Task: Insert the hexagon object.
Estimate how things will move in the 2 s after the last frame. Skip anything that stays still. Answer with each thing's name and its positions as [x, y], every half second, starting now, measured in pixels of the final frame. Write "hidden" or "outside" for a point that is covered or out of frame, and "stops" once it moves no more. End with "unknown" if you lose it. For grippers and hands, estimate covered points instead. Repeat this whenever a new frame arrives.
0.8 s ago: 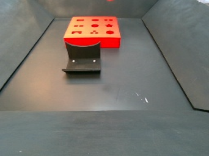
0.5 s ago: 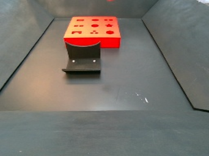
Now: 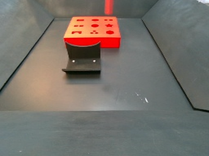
red hexagonal peg: [109, 7] [111, 13] [110, 15] [110, 17] [112, 17]

